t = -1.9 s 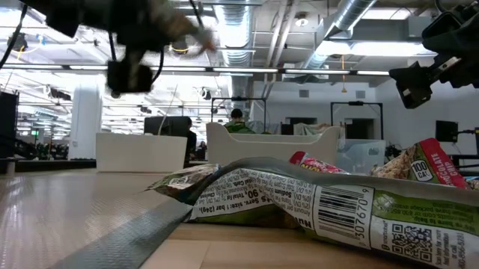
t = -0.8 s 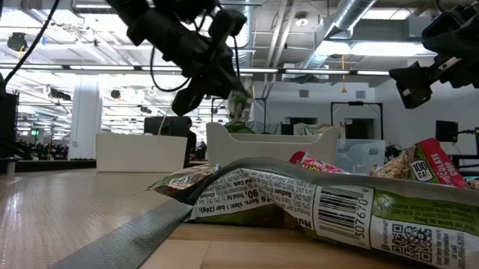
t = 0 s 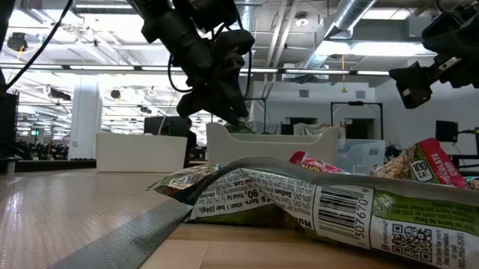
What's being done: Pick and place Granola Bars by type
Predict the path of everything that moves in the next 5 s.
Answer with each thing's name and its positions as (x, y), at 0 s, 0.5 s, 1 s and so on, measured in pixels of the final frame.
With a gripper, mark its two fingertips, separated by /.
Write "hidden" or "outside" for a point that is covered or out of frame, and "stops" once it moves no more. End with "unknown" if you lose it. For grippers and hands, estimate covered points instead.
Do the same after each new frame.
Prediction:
blue and green granola bar: (204, 185) (204, 185) (204, 185) (204, 185) (204, 185) (204, 185) (204, 185) (211, 177) (246, 137) (281, 97) (304, 68)
robot's left gripper: (239, 124)/(245, 117) (265, 93)/(273, 80) (269, 26)/outside (165, 63)/(182, 33) (196, 119)/(216, 102) (209, 163)/(231, 157) (208, 167)/(230, 161) (202, 175)/(232, 169) (207, 195)/(235, 191) (233, 187)/(243, 184) (337, 72)/(348, 62)

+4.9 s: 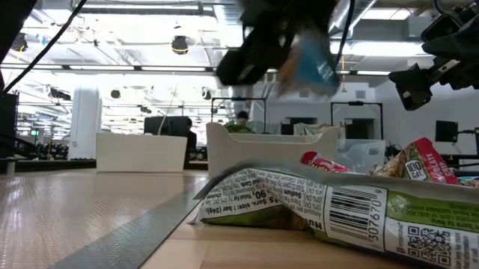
blue and green granola bar: (309, 66) (284, 79) (258, 92) hidden hidden hidden hidden hidden hidden hidden hidden
robot's left gripper: (321, 95)/(332, 86) (353, 27)/(361, 18) (275, 87)/(280, 85) (262, 98)/(265, 97) (267, 127)/(271, 127) (270, 126)/(280, 124) (320, 63)/(329, 50) (304, 11)/outside outside (294, 66)/(253, 36) (288, 162)/(252, 164)

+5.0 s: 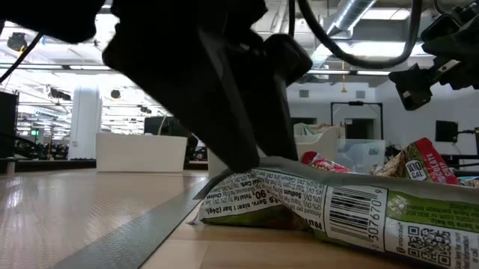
green granola bar with barcode: (352, 211) (355, 209) (381, 145) hidden hidden (362, 11) (353, 23) (353, 27) (355, 28) (354, 30) (353, 33)
robot's left gripper: (288, 162)/(252, 164) (296, 217)/(275, 234) (303, 207)/(299, 208) (454, 9)/outside outside (365, 19)/(369, 15) (355, 32)/(358, 28) (358, 34)/(362, 30) (359, 34)/(362, 30) (359, 35)/(363, 31) (355, 40)/(363, 30)
robot's right gripper: (422, 52)/(391, 78) (422, 53)/(391, 79) (422, 53)/(391, 79) (422, 56)/(389, 77) (413, 48)/(387, 78) (386, 50)/(377, 84) (367, 29)/(362, 57) (368, 22)/(361, 50) (359, 10)/(351, 38) (345, 15)/(343, 27) (342, 29)/(342, 32)

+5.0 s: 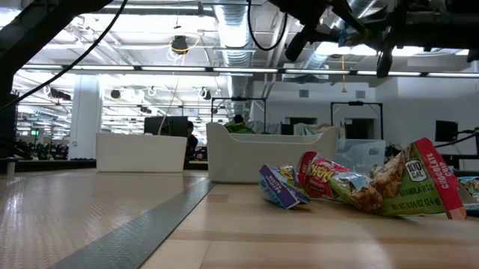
green granola bar with barcode: (353, 33) (356, 78) (358, 109) (350, 129) (348, 145) (350, 158) stops
robot's left gripper: (355, 40)/(363, 30) (332, 68)/(353, 47) (335, 66)/(356, 44) (332, 69)/(353, 47) (331, 70)/(353, 47) (333, 64)/(355, 41) (324, 54)/(347, 31) (329, 35)/(353, 8) (316, 27)/outside (296, 6)/outside (263, 50)/(269, 35)
robot's right gripper: (342, 29)/(342, 32) (343, 69)/(344, 71) (346, 100)/(348, 101) (335, 127)/(337, 127) (328, 137)/(333, 139) (324, 137)/(335, 141) (319, 124)/(331, 131) (322, 60)/(325, 78) (376, 5)/(364, 37) outside/(390, 29) (398, 7)/(388, 41)

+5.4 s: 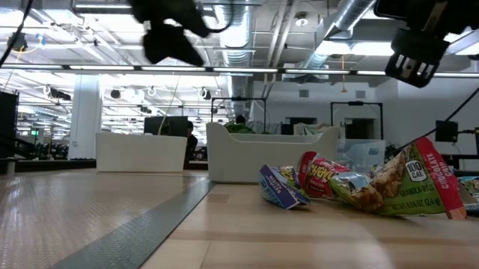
orange and green granola bar: (460, 190) (460, 190) (460, 190) (460, 190) (460, 188) (460, 186) (460, 184) (425, 155) (344, 88) (284, 28) (275, 104)
robot's left gripper: (206, 63)/(210, 38) (139, 92)/(130, 66) (127, 73)/(113, 39) (132, 70)/(125, 33) (139, 67)/(124, 40) (138, 69)/(123, 43) (138, 65)/(121, 36) (137, 64)/(120, 36) (138, 63)/(121, 33) (140, 59)/(123, 29) (140, 59)/(123, 29)
robot's right gripper: (414, 7)/(398, 43) (414, 5)/(396, 37) outside/(463, 129) outside/(455, 155) outside/(458, 165) outside/(475, 176) outside (473, 192)/(469, 192) (328, 77)/(328, 77) (273, 9)/(273, 9) (261, 92)/(261, 92)

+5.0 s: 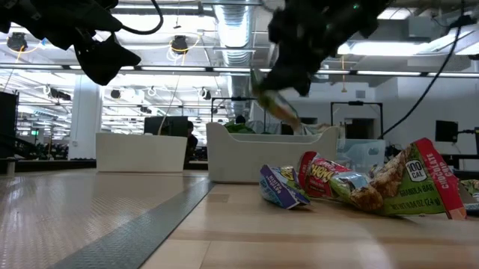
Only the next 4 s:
robot's left gripper: (140, 59)/(123, 29) (141, 58)/(125, 29) (119, 56)/(91, 26) (95, 64)/(61, 35) (92, 64)/(58, 40) (103, 41)/(71, 20) (100, 48)/(68, 24) stops
robot's right gripper: (261, 92)/(261, 92) (262, 132)/(262, 133) (261, 129)/(264, 135) (260, 115)/(263, 122) (267, 109)/(269, 117) (267, 103)/(269, 112) (281, 102)/(280, 113) (320, 80)/(321, 102) (396, 75)/(393, 94)

